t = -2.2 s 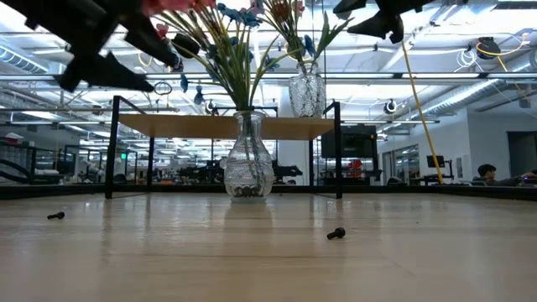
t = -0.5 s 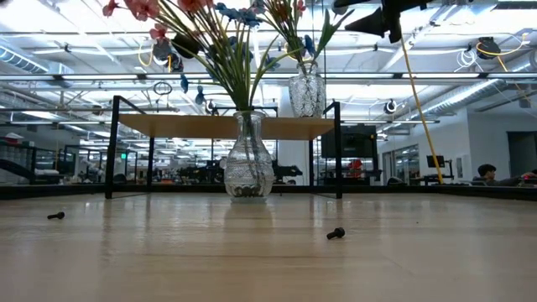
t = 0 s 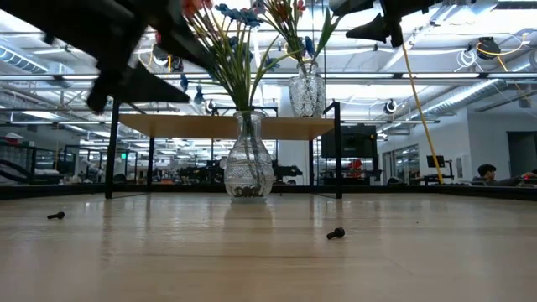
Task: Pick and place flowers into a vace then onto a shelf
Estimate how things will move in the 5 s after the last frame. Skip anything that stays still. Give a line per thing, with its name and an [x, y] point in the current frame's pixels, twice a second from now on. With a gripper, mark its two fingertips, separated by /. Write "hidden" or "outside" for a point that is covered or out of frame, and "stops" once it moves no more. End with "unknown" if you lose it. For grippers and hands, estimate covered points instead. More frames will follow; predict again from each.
round glass vase with flowers: [249, 156] [249, 156] [249, 156] [250, 156] [253, 156] [248, 135] [220, 71] [191, 73] [182, 88] [184, 89] [186, 89]
robot's left gripper: [190, 98]/[215, 67] [216, 141]/[244, 129] [235, 137]/[260, 128] [244, 138]/[269, 130] [258, 144]/[275, 138] [260, 123]/[273, 117] [226, 53]/[237, 44] [197, 67]/[208, 63] [189, 85]/[200, 82] [188, 92]/[208, 86] [189, 85]/[214, 73]
robot's right gripper: [338, 16]/[349, 35] [339, 21]/[350, 39] [340, 26]/[351, 44] [341, 30]/[352, 47] [342, 31]/[352, 49] [343, 35]/[354, 52] [344, 38]/[355, 54] stops

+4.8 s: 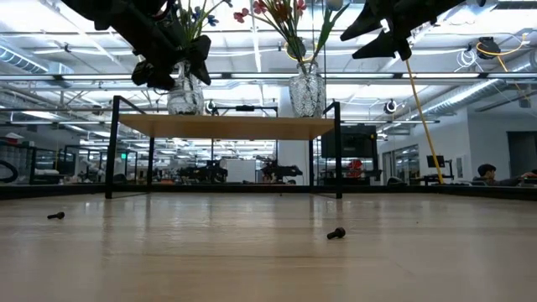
robot's left gripper: [186, 93]/[211, 83] [187, 71]/[211, 53] [183, 71]/[207, 53] [177, 74]/[197, 44] [142, 44]/[163, 4] [102, 88]/[120, 50] [90, 130]/[101, 98] [54, 176]/[75, 151] [37, 186]/[55, 160] stops
robot's right gripper: [344, 40]/[356, 56] [344, 40]/[356, 56] [345, 41]/[356, 56] [370, 75]/[380, 86] [393, 40]/[389, 66] [409, 82]/[402, 110] [412, 107]/[404, 124] stops

